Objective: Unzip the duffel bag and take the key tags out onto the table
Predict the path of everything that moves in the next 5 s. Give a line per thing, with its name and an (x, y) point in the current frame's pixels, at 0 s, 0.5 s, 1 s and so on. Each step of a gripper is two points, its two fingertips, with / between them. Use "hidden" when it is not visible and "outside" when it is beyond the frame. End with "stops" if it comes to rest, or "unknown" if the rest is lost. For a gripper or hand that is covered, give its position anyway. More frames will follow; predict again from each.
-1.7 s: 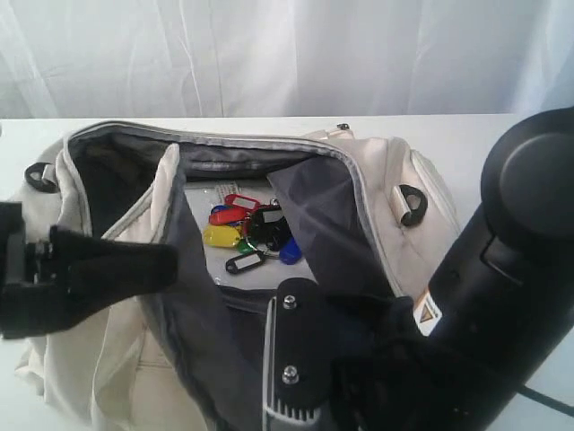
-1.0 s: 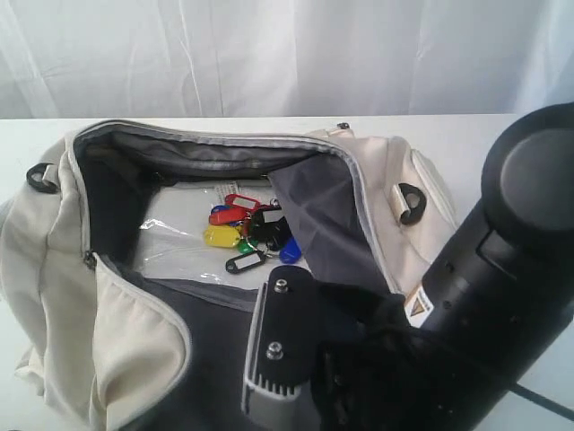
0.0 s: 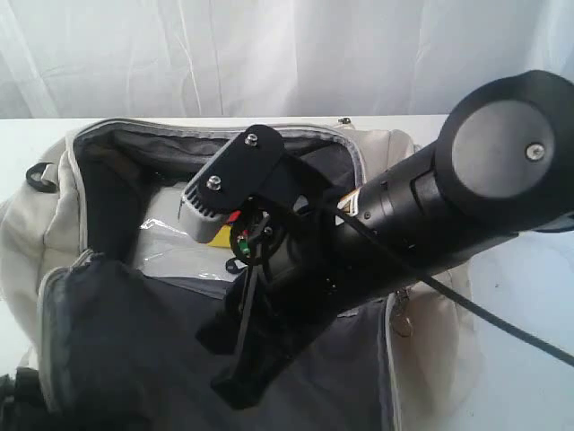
robot's left gripper: outside (103, 263)/(120, 300) outside/(24, 79) outside outside outside outside outside outside outside outside
robot's right gripper: (202, 341)/(231, 297) (205, 387)/(233, 343) outside/(212, 406) (185, 208)/(213, 186) (203, 95)/(237, 74) (225, 37)/(263, 5) (241, 19)/outside (237, 34)/outside (235, 48)/(272, 10) (232, 62)/(268, 24) (232, 63)/(268, 25)

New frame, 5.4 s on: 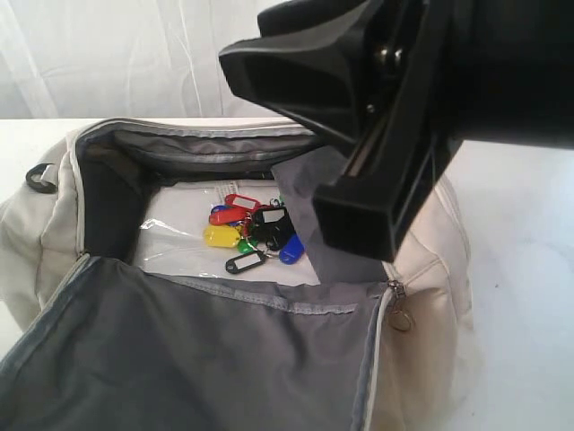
ring of colourful key tags: (254, 232) (254, 232) (254, 232) (254, 232) (252, 232) (249, 233) (297, 166) (345, 99) (393, 31) (497, 168) (502, 273)
robot's right gripper: (232, 64)/(267, 26) (189, 161)/(219, 129) (190, 237)/(230, 202) (205, 263)/(241, 230) (212, 263)/(248, 233) (235, 246)/(243, 240) (219, 161)/(222, 159) outside outside (507, 133)/(512, 130) (482, 253)/(486, 252)

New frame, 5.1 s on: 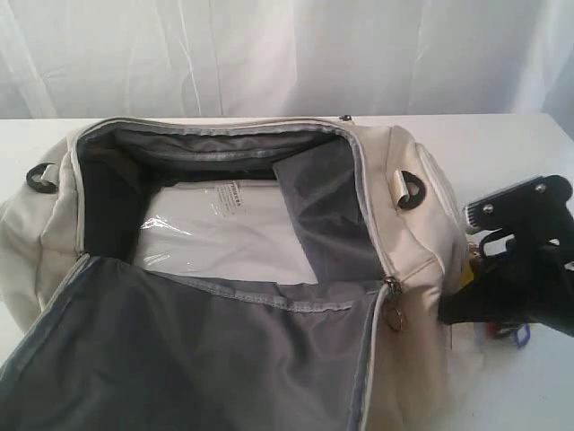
beige duffel bag: (230, 283) (213, 281) (194, 278) (187, 276) (192, 274) stops
ring of colourful key tags: (499, 292) (453, 287) (415, 292) (416, 303) (426, 302) (424, 304) (425, 303) (440, 303) (461, 305) (471, 305) (471, 305)
robot's right gripper: (470, 267)/(474, 266) (389, 267)/(391, 266) (329, 266)/(330, 265) (339, 246)/(339, 246) (393, 268)/(393, 268) (398, 294)/(398, 294) (415, 279)/(415, 279) (431, 291)/(431, 291) (481, 297)/(481, 297) (452, 254)/(452, 254) (515, 103)/(515, 103)

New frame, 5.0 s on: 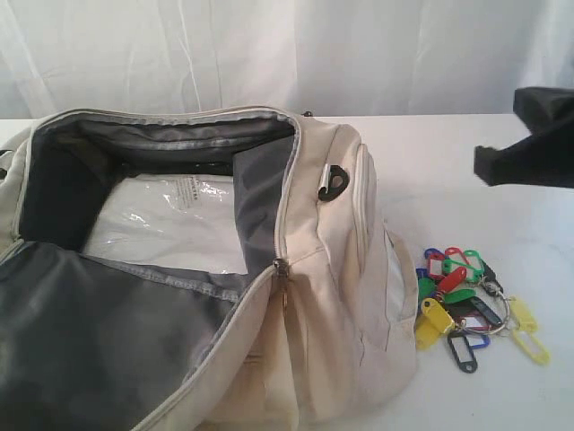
robot's right gripper: (515, 103)/(515, 103) (480, 139)/(480, 138) (521, 155)/(521, 155) (542, 181)/(542, 181) (546, 179)/(546, 179) outside outside outside outside outside outside

